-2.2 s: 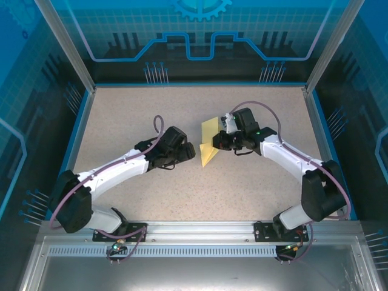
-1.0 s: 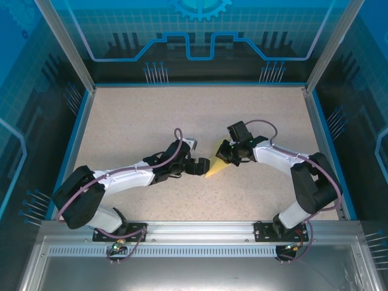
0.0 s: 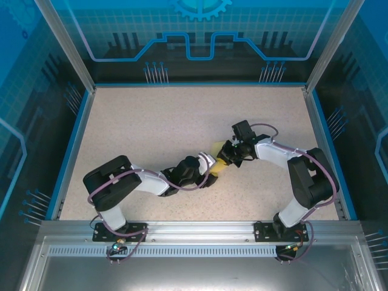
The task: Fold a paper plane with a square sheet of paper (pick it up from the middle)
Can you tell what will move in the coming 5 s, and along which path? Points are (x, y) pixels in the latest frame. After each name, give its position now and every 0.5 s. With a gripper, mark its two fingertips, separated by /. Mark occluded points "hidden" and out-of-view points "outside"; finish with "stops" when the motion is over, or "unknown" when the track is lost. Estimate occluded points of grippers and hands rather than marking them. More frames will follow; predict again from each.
folded yellow paper: (220, 157) (220, 157) (221, 160) (222, 162) stops
robot's left gripper: (206, 164)/(215, 174) (209, 165)/(213, 171) (211, 167)/(212, 169) (213, 171)/(213, 171) (212, 173)/(212, 173) (213, 173)/(213, 173) (210, 173)/(214, 174) (205, 167)/(210, 166) (216, 167)/(217, 167) (214, 171)/(214, 171) (214, 172)/(214, 172)
robot's right gripper: (218, 159)/(219, 160) (217, 159)/(218, 160) (219, 155)/(226, 162) (227, 152)/(235, 159) (222, 159)/(229, 164) (220, 162)/(226, 167) stops

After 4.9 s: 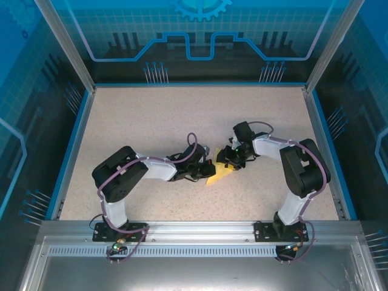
robot's left gripper: (214, 172)/(214, 172) (214, 172)/(214, 172) (214, 172)/(214, 172) (210, 163)/(211, 163) (212, 164)/(212, 164) (216, 167)/(216, 167) (215, 171)/(215, 171) stops
robot's right gripper: (218, 163)/(226, 167) (219, 164)/(226, 167) (220, 165)/(227, 168) (220, 165)/(227, 168) (219, 165)/(227, 168) (219, 165)/(227, 169) (219, 165)/(227, 169) (219, 166)/(227, 169) (219, 166)/(227, 169) (219, 166)/(227, 169) (223, 156)/(232, 158)

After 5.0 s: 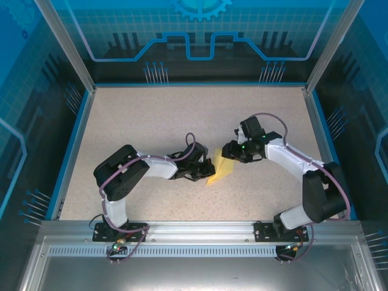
folded yellow paper: (222, 164) (222, 164) (222, 164) (222, 164) (222, 164) (222, 164) (222, 164) (222, 165) (218, 168) (215, 170) (215, 170)
robot's left gripper: (213, 173)/(214, 173) (213, 173)/(213, 173) (213, 173)/(213, 173) (213, 174)/(213, 174) (213, 173)/(213, 173) (213, 173)/(213, 173) (213, 173)/(213, 173) (213, 173)/(213, 173) (206, 178)/(206, 178) stops
robot's right gripper: (224, 156)/(232, 158) (219, 164)/(219, 164) (217, 169)/(217, 169) (225, 162)/(225, 162) (220, 158)/(220, 158) (221, 164)/(221, 164) (232, 150)/(233, 150) (230, 147)/(230, 147) (216, 160)/(216, 160) (210, 167)/(210, 167) (221, 159)/(221, 159)

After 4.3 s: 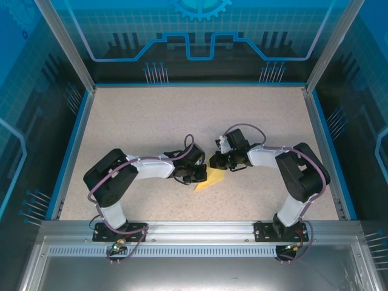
robot's left gripper: (204, 179)/(204, 179) (204, 179)/(204, 179) (204, 179)/(204, 179) (207, 177)/(207, 177) (210, 175)/(210, 175) (215, 174)/(216, 173) (211, 179)/(212, 179) (210, 180)/(211, 180) (208, 181)/(209, 180) (206, 184)/(207, 183) (204, 184)/(205, 184)
robot's right gripper: (210, 165)/(210, 165) (214, 164)/(214, 164) (228, 154)/(228, 154) (220, 155)/(220, 155) (215, 165)/(215, 165) stops

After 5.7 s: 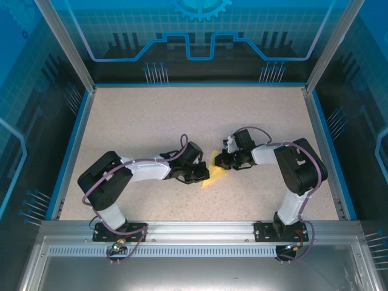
robot's left gripper: (207, 178)/(208, 178) (206, 181)/(206, 181) (205, 181)/(205, 181) (206, 181)/(206, 181) (208, 180)/(208, 180) (205, 184)/(205, 184) (199, 187)/(199, 187) (206, 182)/(206, 182) (205, 182)/(205, 182) (206, 182)/(206, 182) (206, 178)/(213, 176)
robot's right gripper: (214, 165)/(214, 165) (214, 165)/(214, 165) (210, 169)/(210, 169) (211, 173)/(211, 173) (211, 173)/(211, 173) (211, 173)/(211, 173) (211, 173)/(211, 173) (211, 173)/(211, 173) (208, 176)/(208, 176) (220, 163)/(220, 163) (228, 151)/(234, 155)

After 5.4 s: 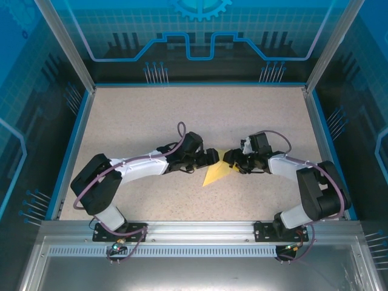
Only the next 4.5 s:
folded yellow paper: (219, 165) (218, 165) (217, 163) (215, 150) (213, 135) (208, 135) (196, 137) (182, 138) (182, 156) (184, 152)
robot's left gripper: (200, 164)/(216, 159) (187, 162)/(205, 155) (180, 161)/(198, 153) (185, 159)/(198, 149) (202, 154)/(210, 143) (207, 148)/(210, 144) (206, 148)/(206, 147) (181, 143)/(182, 143) (181, 156)/(191, 158) (170, 145)/(189, 139)
robot's right gripper: (223, 160)/(230, 166) (215, 162)/(220, 166) (211, 162)/(212, 163) (213, 146)/(213, 146) (211, 134)/(211, 134) (210, 137)/(210, 138) (213, 135)/(218, 142) (226, 140)/(240, 146) (231, 145)/(246, 152) (208, 156)/(222, 158)

